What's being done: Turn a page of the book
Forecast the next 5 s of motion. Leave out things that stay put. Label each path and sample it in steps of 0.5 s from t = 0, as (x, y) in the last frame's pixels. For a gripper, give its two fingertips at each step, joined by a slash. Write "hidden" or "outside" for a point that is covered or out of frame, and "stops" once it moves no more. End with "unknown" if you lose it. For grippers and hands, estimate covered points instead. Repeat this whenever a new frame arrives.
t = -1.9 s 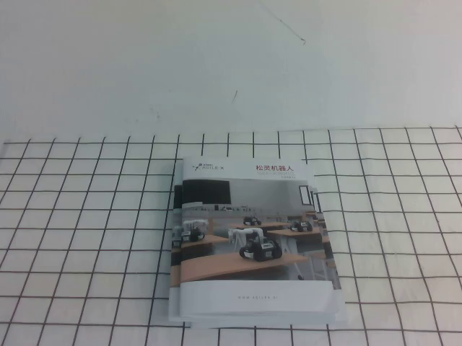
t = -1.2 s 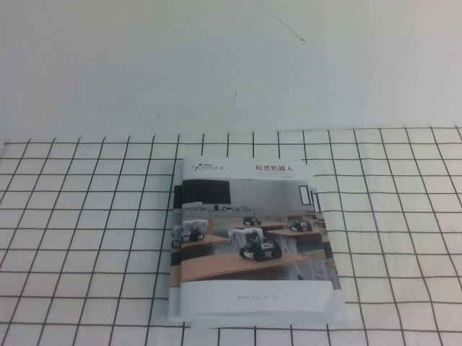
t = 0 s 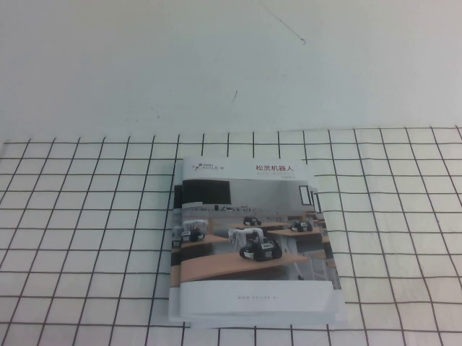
robot's left gripper: outside outside outside (111, 209)/(111, 209) (189, 245)/(189, 245) (179, 244)/(179, 244) (183, 256)/(183, 256) stops
robot's right gripper: outside outside outside outside (413, 224)/(413, 224) (362, 228)/(370, 225) (327, 230)/(339, 231) (311, 243)/(322, 245) (313, 242)/(325, 243) (307, 238)/(323, 240) (300, 241)/(314, 244)

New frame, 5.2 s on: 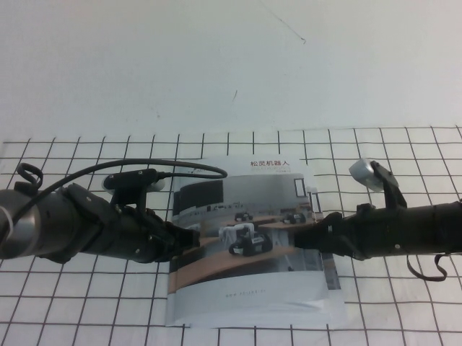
white booklet with robot photo cover: (249, 238) (249, 229) (248, 223) (249, 218) (248, 215) (250, 216) (244, 215) (230, 213) (216, 211) (196, 211) (177, 217)
robot's left gripper: (183, 255)/(183, 255) (183, 256)/(183, 256) (183, 251)/(183, 251) (161, 185)/(161, 185) (148, 272)/(149, 272) (202, 282)/(202, 282) (219, 302)/(219, 302) (192, 274)/(192, 274) (174, 266)/(174, 266) (152, 287)/(152, 287) (146, 292)/(147, 292)
robot's right gripper: (295, 239)/(308, 243) (287, 219)/(297, 223) (277, 217)/(287, 221) (265, 197)/(271, 201) (206, 194)/(213, 193) (187, 201)/(196, 198) (178, 209)/(187, 205) (167, 196)/(172, 193) (189, 163)/(191, 158) (242, 244)/(242, 244) (250, 277)/(250, 277)

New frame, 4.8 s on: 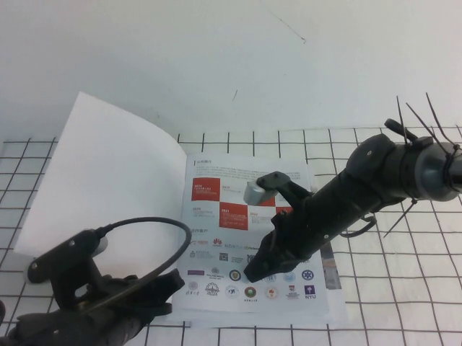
white booklet with robot photo cover: (178, 214) (176, 221) (172, 220) (213, 214) (228, 215) (242, 216) (235, 216) (212, 215) (190, 214) (178, 218) (175, 223)
robot's left gripper: (148, 290)/(149, 290) (136, 305)/(136, 305) (146, 323)/(146, 323) (193, 279)/(193, 279) (206, 245)/(206, 245) (223, 258)/(223, 258) (228, 324)/(228, 324) (191, 288)/(191, 288) (157, 285)/(157, 285) (149, 286)/(149, 286) (147, 290)/(147, 290)
robot's right gripper: (249, 277)/(249, 277) (250, 277)/(250, 277) (251, 277)/(251, 277) (253, 278)/(253, 278) (252, 277)/(252, 277) (227, 216)/(227, 216) (181, 220)/(181, 220) (175, 218)/(175, 218) (170, 226)/(170, 226) (192, 227)/(192, 227) (215, 266)/(215, 266)

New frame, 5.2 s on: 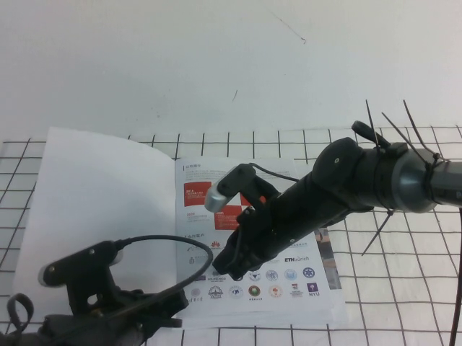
white booklet with robot photo cover: (173, 226) (178, 236) (177, 238) (177, 241) (176, 241) (173, 233) stops
robot's left gripper: (145, 306)/(145, 306) (144, 314)/(144, 314) (126, 236)/(126, 236) (147, 213)/(147, 213) (155, 261)/(155, 261) (161, 194)/(161, 194) (98, 100)/(99, 100) (109, 262)/(109, 262) (27, 278)/(27, 278) (28, 275)/(28, 275) (14, 279)/(14, 279)
robot's right gripper: (217, 266)/(217, 266) (223, 265)/(223, 265) (229, 222)/(229, 222) (248, 240)/(248, 240) (253, 251)/(253, 251) (255, 212)/(255, 212) (411, 119)/(411, 119) outside outside stops

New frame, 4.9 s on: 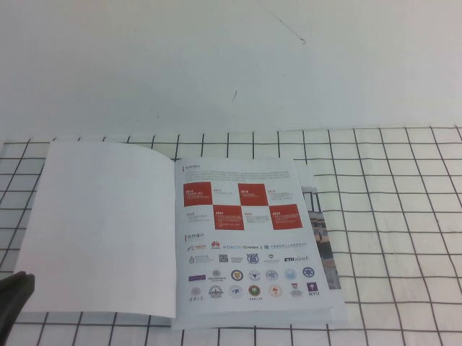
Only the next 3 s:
robot's left gripper: (27, 275)/(27, 276) outside outside stops

